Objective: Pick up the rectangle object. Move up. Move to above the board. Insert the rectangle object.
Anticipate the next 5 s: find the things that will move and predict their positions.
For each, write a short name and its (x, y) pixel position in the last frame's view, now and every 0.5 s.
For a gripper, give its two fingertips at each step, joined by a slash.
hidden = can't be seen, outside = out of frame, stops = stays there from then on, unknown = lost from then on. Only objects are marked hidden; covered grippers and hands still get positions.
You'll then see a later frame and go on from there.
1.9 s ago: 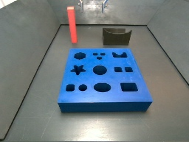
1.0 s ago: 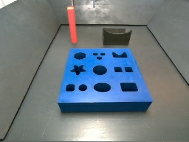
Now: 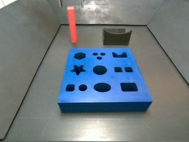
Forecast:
gripper: (82, 7)/(64, 7) (81, 16)/(63, 18) (77, 18)/(68, 18) stops

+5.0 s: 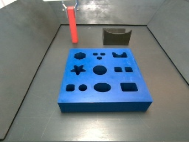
red rectangular peg: (73, 25) (68, 18) (62, 7) (57, 1) hidden hidden (75, 0) (85, 0) (93, 1) (102, 23) (109, 42)
gripper: (77, 18)/(68, 18) (71, 9)/(62, 10) outside outside outside outside outside outside outside (115, 4)/(96, 4) (121, 35)/(103, 33)

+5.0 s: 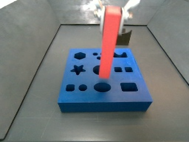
red rectangular peg: (109, 42) (121, 48) (133, 55) (138, 56) (138, 57) (133, 59) (124, 60) (122, 61) (123, 60) (126, 60) (130, 59)
gripper: (121, 35)/(103, 33) (133, 45)/(114, 44) (146, 48)/(126, 47) (154, 48)/(134, 44) (152, 50)/(133, 44) (146, 53)/(128, 46) (136, 55)/(120, 47) (133, 56)/(119, 48) (132, 57)/(121, 47) (133, 56)/(124, 46) (140, 55)/(132, 45)

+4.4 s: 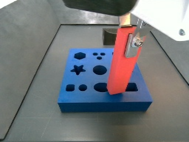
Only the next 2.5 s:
red rectangular peg: (125, 60) (129, 59) (134, 57) (138, 58) (136, 66) (133, 73)
gripper: (132, 57)/(122, 47) (139, 55)/(131, 45) (140, 54)/(135, 44) (144, 55)/(138, 45) (143, 59)/(138, 49) (140, 69)/(134, 59)

